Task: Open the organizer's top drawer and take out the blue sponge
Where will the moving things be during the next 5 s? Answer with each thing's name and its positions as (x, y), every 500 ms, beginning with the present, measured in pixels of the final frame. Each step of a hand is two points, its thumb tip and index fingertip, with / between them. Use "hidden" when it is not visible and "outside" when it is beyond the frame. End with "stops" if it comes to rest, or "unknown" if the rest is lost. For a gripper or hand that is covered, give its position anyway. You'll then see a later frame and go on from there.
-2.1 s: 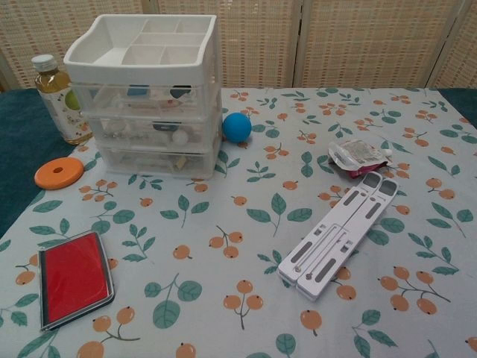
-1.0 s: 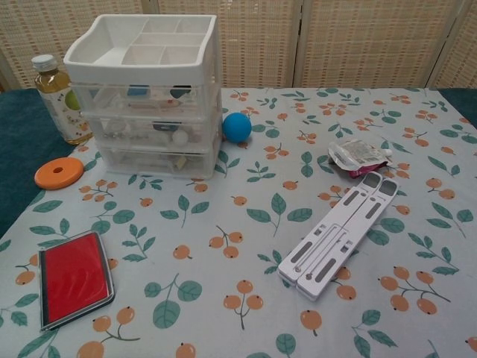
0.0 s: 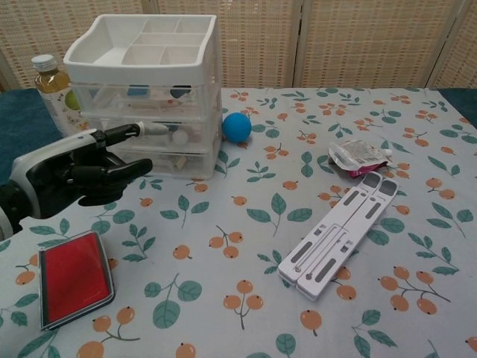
black and silver robot hand: (150, 164)/(166, 130) (162, 138)/(168, 125) (159, 122)/(160, 119) (151, 114)/(149, 114) (150, 106)/(149, 109) (150, 105)/(150, 108) (156, 102)/(157, 105) (157, 102)/(163, 105) (155, 106)/(162, 109) (151, 114)/(161, 116) (143, 131)/(156, 123)

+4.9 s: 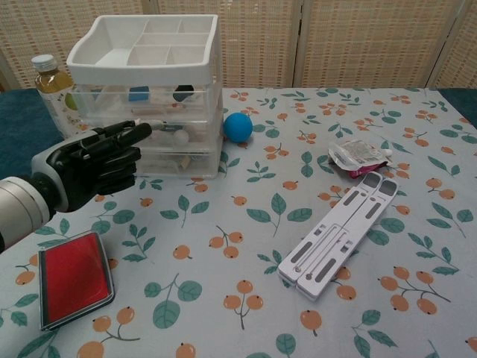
blue and white sponge: (139, 95) (139, 95) (139, 95) (139, 95) (139, 96) (136, 102) (132, 110) (131, 116) (130, 122) stops
clear plastic drawer: (146, 89) (146, 89) (146, 89) (146, 89) (146, 90) (142, 98) (139, 108) (138, 117) (135, 122) stops
black and silver robot hand: (149, 129)/(162, 125) (121, 136)/(135, 112) (103, 113)/(116, 80) (110, 120)/(121, 89) (116, 133)/(130, 101) (117, 132)/(128, 112) (113, 141)/(123, 125) (111, 148)/(121, 133) (108, 153)/(124, 133) (101, 134)/(123, 108) (93, 92)/(115, 71)

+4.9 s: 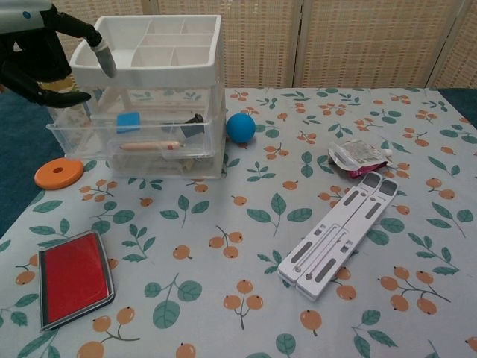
blue and white sponge: (128, 125) (128, 125) (128, 125) (128, 125) (128, 125) (128, 125) (128, 126) (127, 127) (130, 126) (121, 108) (116, 114)
black and silver robot hand: (89, 96)/(112, 75) (104, 86)/(127, 65) (113, 117)/(144, 92) (112, 122)/(145, 101) (105, 125)/(142, 106) (107, 131)/(144, 112) (109, 136)/(143, 117) (115, 137)/(141, 119) (120, 136)/(141, 116) (113, 120)/(130, 96) (108, 131)/(126, 100)

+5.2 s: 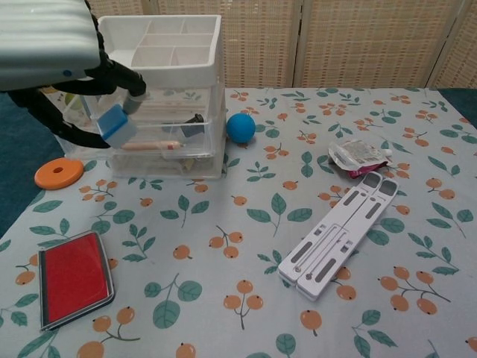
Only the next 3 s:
blue and white sponge: (117, 127) (158, 203) (166, 225) (175, 234) stops
black and silver robot hand: (108, 145)/(127, 111) (147, 218)/(168, 188) (157, 239)/(177, 213) (143, 228)/(175, 198) (89, 178)/(108, 146) (31, 119)/(33, 92) outside

